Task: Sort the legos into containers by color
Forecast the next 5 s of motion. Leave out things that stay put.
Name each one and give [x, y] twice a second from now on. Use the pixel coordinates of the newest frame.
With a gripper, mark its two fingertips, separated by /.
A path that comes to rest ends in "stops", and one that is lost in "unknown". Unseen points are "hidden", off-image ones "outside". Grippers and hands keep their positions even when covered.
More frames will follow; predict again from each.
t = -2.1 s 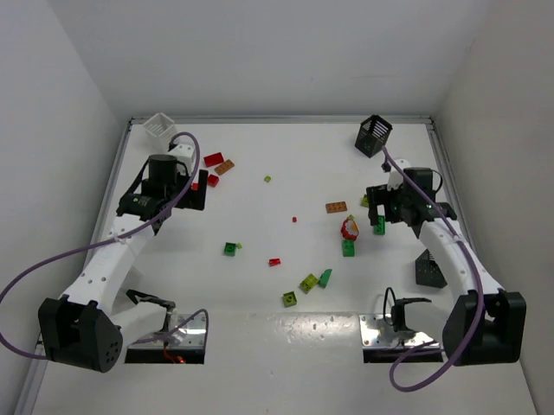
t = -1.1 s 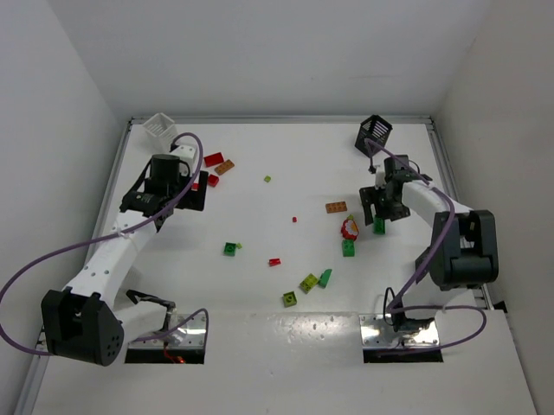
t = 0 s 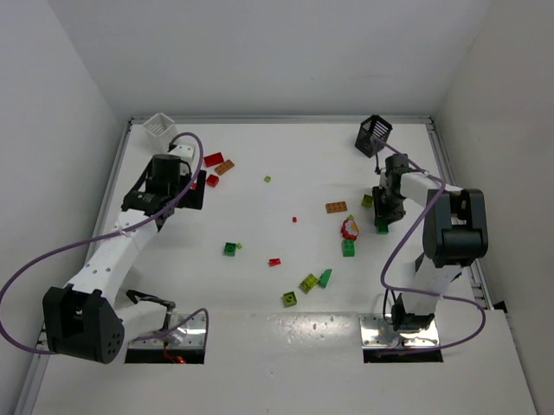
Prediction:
dark green rectangular brick: [381, 224] [388, 205] hidden hidden hidden hidden hidden [435, 270] hidden hidden hidden
robot's right gripper: [378, 224]/[386, 223] [381, 204]/[390, 202] [420, 218]/[430, 215] [427, 244]/[437, 241] [432, 251]/[443, 249] [433, 233]/[454, 227] [385, 242]/[396, 233] [350, 245]/[363, 237] [344, 247]/[361, 243] [339, 248]/[360, 245] [345, 250]/[356, 249]

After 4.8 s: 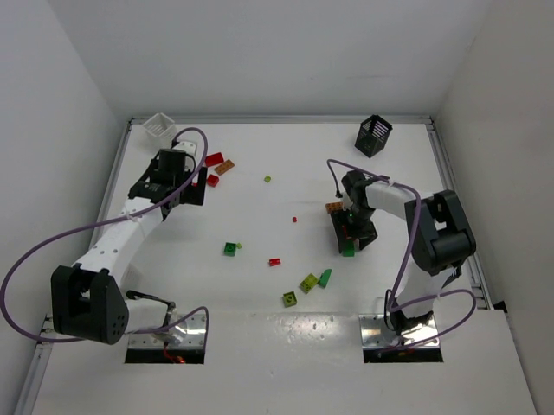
dark green stepped brick: [348, 248] hidden hidden hidden hidden [435, 268] [435, 270] [435, 270] hidden hidden hidden
robot's left gripper: [165, 189]/[196, 194] [166, 189]/[197, 194] [172, 188]/[202, 194] [179, 185]/[209, 192] [180, 185]/[210, 192] [182, 185]/[211, 193] [184, 186]/[212, 195] [180, 191]/[208, 199] [175, 197]/[202, 204] stops
robot's right gripper: [341, 251]/[359, 249] [347, 247]/[356, 245] [377, 213]/[386, 209] [425, 247]/[435, 242] [434, 261]/[449, 253] [410, 235]/[424, 219] [375, 286]/[364, 262] [344, 254]/[331, 235] [337, 277]/[320, 264] [325, 277]/[316, 270] [326, 278]/[322, 275]

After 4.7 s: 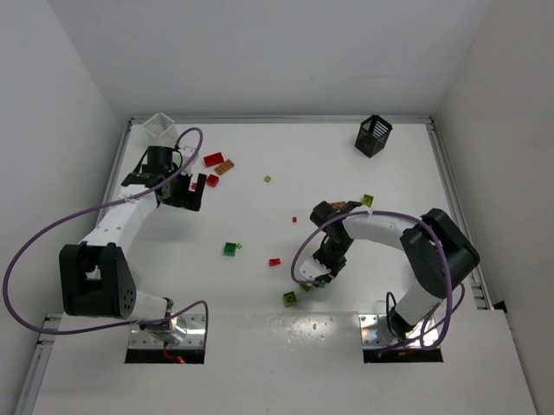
dark green curved brick: [324, 278] hidden hidden hidden [441, 254] [441, 263] hidden [442, 266] stops
robot's left gripper: [172, 198]/[200, 205] [172, 197]/[199, 205] [178, 196]/[204, 205] [185, 185]/[210, 194] [185, 185]/[210, 195] [185, 186]/[210, 195] [181, 181]/[208, 188] [157, 180]/[186, 179] [149, 182]/[177, 177] stops
robot's right gripper: [326, 279]/[319, 274] [324, 268]/[321, 264] [377, 219]/[377, 214] [438, 235]/[439, 230] [454, 253]/[454, 248] [456, 257]/[457, 243] [365, 191]/[371, 179] [248, 225]/[254, 203] [222, 256]/[228, 231] [225, 256]/[228, 230] [231, 246]/[232, 238]

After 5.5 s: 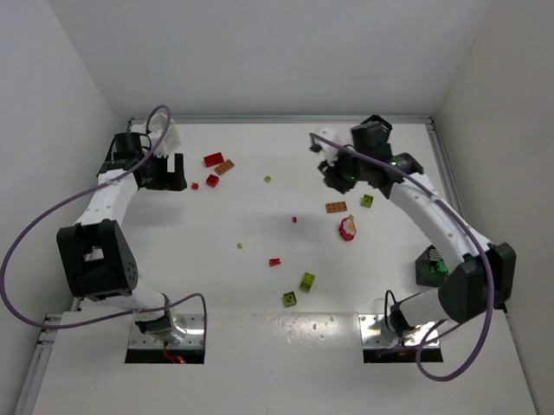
lime rectangular brick: [307, 282] [307, 282] [307, 282] [307, 282] [307, 282] [307, 282] [307, 282] [307, 282] [307, 282] [305, 277] [302, 271]
robot's left gripper: [161, 183]/[187, 185] [202, 178]/[225, 188] [209, 181]/[232, 192] [214, 187]/[236, 201] [224, 189]/[244, 206] [263, 225]/[275, 246] [294, 258]/[309, 285] [300, 262]/[317, 284] [304, 273]/[316, 288] [303, 274]/[313, 285] [278, 219]/[286, 224]
robot's right gripper: [326, 183]/[332, 175] [418, 231]/[426, 224] [437, 267]/[445, 259] [445, 267]/[453, 260] [445, 267]/[457, 256] [433, 230]/[456, 225] [419, 226]/[441, 227] [419, 223]/[442, 224] [419, 222]/[442, 224] [419, 222]/[441, 224] [408, 222]/[429, 223]

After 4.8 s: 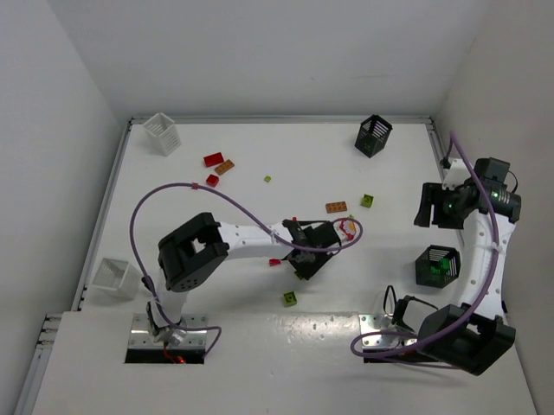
lime rectangular brick: [302, 271] hidden hidden [153, 99] [152, 114] hidden hidden hidden hidden hidden hidden
robot's left gripper: [301, 267]/[308, 274] [212, 121]/[223, 123] [141, 112]/[148, 107] [152, 96]/[159, 92] [147, 113]/[155, 110] [145, 116]/[163, 110] [171, 94]/[199, 102] [184, 136]/[206, 145] [191, 153]/[209, 163] [252, 200]/[262, 216] [272, 275]/[271, 301]
robot's right gripper: [416, 222]/[438, 223] [403, 220]/[422, 221] [403, 217]/[421, 218] [403, 216]/[421, 217] [403, 216]/[421, 217] [403, 216]/[421, 217] [387, 221]/[403, 215] [370, 210]/[384, 197] [364, 193]/[375, 179] [371, 199]/[385, 185] [371, 202]/[384, 189]

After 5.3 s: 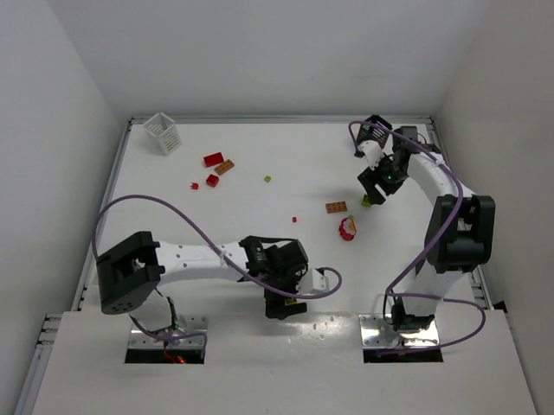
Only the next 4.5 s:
robot's left gripper: [283, 289]/[283, 317] [286, 287]/[289, 313] [290, 293]/[291, 303] [242, 166]/[250, 172] [170, 111]/[180, 112] [150, 113]/[160, 113] [142, 119]/[162, 119] [138, 109]/[163, 107] [127, 90]/[155, 86] [133, 96]/[159, 91]
robot's right gripper: [371, 202]/[384, 188] [371, 205]/[384, 192] [372, 205]/[385, 192] [362, 197]/[376, 184] [352, 191]/[366, 178] [352, 194]/[366, 181] [353, 202]/[367, 188] [350, 241]/[360, 223] [340, 233]/[358, 221] [337, 232]/[357, 222]

